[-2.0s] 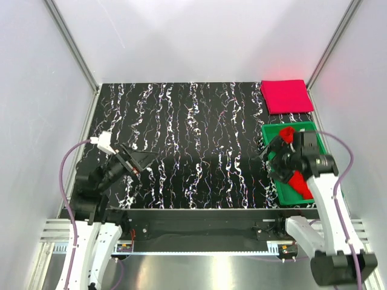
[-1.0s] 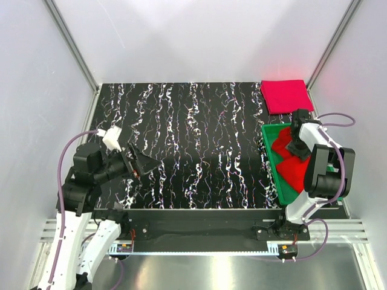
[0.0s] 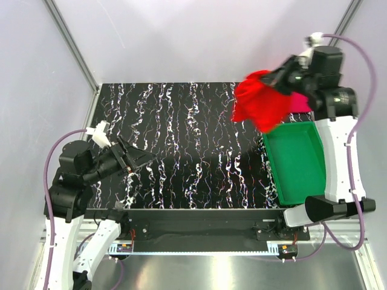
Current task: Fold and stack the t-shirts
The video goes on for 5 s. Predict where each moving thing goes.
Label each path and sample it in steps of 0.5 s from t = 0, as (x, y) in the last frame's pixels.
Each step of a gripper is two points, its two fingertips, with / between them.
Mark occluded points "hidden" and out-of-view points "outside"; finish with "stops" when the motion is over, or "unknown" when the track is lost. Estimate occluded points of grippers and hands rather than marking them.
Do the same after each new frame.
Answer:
red t-shirt: (261, 101) (189, 173) (190, 188) (190, 188) (191, 165) (194, 124) (203, 145) (207, 167) (203, 172) (199, 177) (197, 166)
robot's left gripper: (147, 160)/(156, 154) (145, 164)/(154, 155) (160, 194)/(174, 186) (163, 204)/(181, 195) (178, 159)/(178, 159) (159, 102)/(159, 102) (128, 125)/(128, 125) (125, 134)/(125, 134) (129, 147)/(129, 147) (130, 158)/(130, 158) (126, 136)/(141, 126)
robot's right gripper: (261, 79)/(261, 79) (229, 160)/(241, 165) (223, 177)/(236, 182) (209, 170)/(221, 175) (212, 156)/(212, 156) (224, 109)/(224, 109) (261, 151)/(261, 151) (268, 155)/(268, 155) (267, 151)/(267, 151) (271, 152)/(271, 152) (242, 130)/(250, 131)

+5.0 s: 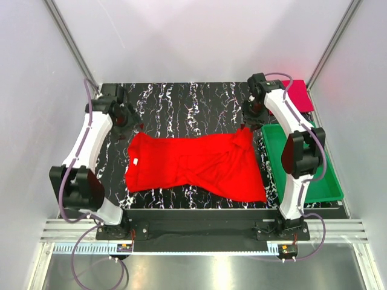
red t-shirt: (197, 165) (197, 165) (197, 165) (197, 165) (196, 165) (189, 155) stops
robot's left gripper: (126, 137)/(141, 128) (133, 184)/(143, 178) (138, 182)/(144, 178) (137, 184)/(142, 180) (141, 165)/(141, 165) (145, 78)/(151, 73) (155, 134)/(163, 130) (155, 134)/(159, 133) (156, 136)/(161, 135) (159, 136)/(162, 135) (160, 136)/(161, 136)
robot's right gripper: (242, 131)/(250, 132) (242, 164)/(250, 165) (242, 166)/(249, 167) (241, 165)/(249, 167) (239, 166)/(247, 167) (238, 159)/(246, 161) (238, 168)/(246, 170) stops

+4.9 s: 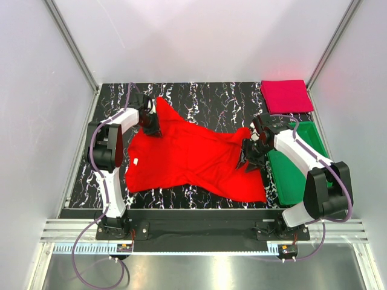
red t-shirt: (189, 157) (189, 157) (189, 157) (188, 156) (183, 155) (183, 156) (183, 156) (182, 156) (182, 156) (172, 144) (157, 139)
robot's left gripper: (160, 136)/(162, 136) (157, 130)/(157, 130) (146, 147)/(146, 147) (139, 152)/(139, 152) (112, 135)/(112, 135) (124, 147)/(124, 147) (128, 151)/(128, 151) (129, 153)/(129, 153) (129, 153)/(129, 153) (106, 111)/(106, 111) (17, 104)/(17, 104)
robot's right gripper: (237, 169)/(245, 171) (238, 169)/(246, 172) (225, 176)/(230, 177) (203, 162)/(206, 163) (201, 156)/(209, 157) (228, 213)/(238, 214) (225, 209)/(232, 211) (228, 207)/(235, 209) (232, 207)/(232, 207) (230, 156)/(230, 156) (265, 128)/(265, 128)

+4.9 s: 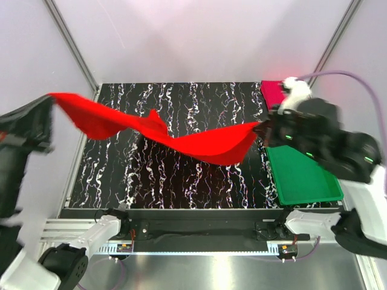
red t-shirt: (162, 132) (138, 169) (157, 162) (183, 148) (186, 122) (175, 91) (155, 113) (168, 143) (199, 150) (195, 145) (194, 144)
robot's left gripper: (49, 92)/(49, 92) outside (140, 62)/(140, 62) (146, 70)/(146, 70) (144, 52)/(144, 52) (85, 1)/(85, 1) outside (56, 12)/(56, 12) (137, 84)/(137, 84) (140, 78)/(140, 78) (136, 77)/(136, 77)
robot's right gripper: (256, 127)/(256, 127) (273, 129)/(273, 129) (249, 114)/(249, 114) (252, 110)/(252, 110) (251, 101)/(251, 101) (274, 69)/(274, 69) (292, 81)/(292, 81) (274, 71)/(274, 71) (242, 97)/(242, 97) (241, 99)/(241, 99) (239, 90)/(239, 90)

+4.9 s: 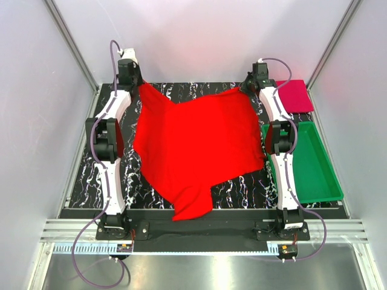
red t-shirt: (195, 144) (190, 140) (187, 138) (187, 138) (187, 139) (179, 139) (174, 138) (174, 138) (174, 138) stops
robot's left gripper: (138, 77)/(138, 77) (125, 65)/(125, 65) (125, 72)/(134, 69) (139, 108)/(149, 103) (141, 152)/(150, 145) (115, 146)/(124, 139) (138, 157)/(145, 152) (141, 160)/(148, 155) (142, 158)/(148, 153) (142, 157)/(148, 152) (137, 155)/(144, 149)
robot's right gripper: (240, 91)/(240, 91) (237, 89)/(237, 89) (241, 87)/(244, 89) (236, 106)/(243, 110) (228, 142)/(238, 145) (230, 144)/(240, 146) (229, 153)/(237, 155) (230, 154)/(236, 156) (231, 155)/(237, 158) (241, 158)/(241, 158) (256, 162)/(265, 165)

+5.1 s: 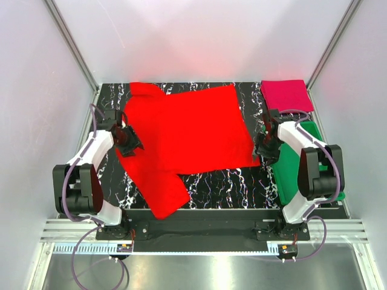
robot's left gripper: (135, 154)/(143, 148) (127, 164)/(134, 158) (121, 157)/(131, 151) (132, 201)/(140, 195) (135, 197)/(135, 197) (133, 189)/(133, 189) (134, 190)/(134, 190) (134, 190)/(134, 190) (133, 185)/(133, 185) (129, 190)/(129, 190) (131, 162)/(131, 162)
robot's right gripper: (255, 161)/(266, 165) (232, 154)/(243, 157) (233, 159)/(244, 162) (231, 160)/(242, 163) (235, 164)/(246, 168) (249, 172)/(255, 176) (249, 168)/(255, 173) (247, 168)/(252, 172) (249, 171)/(249, 171) (252, 182)/(252, 182) (250, 170)/(250, 170)

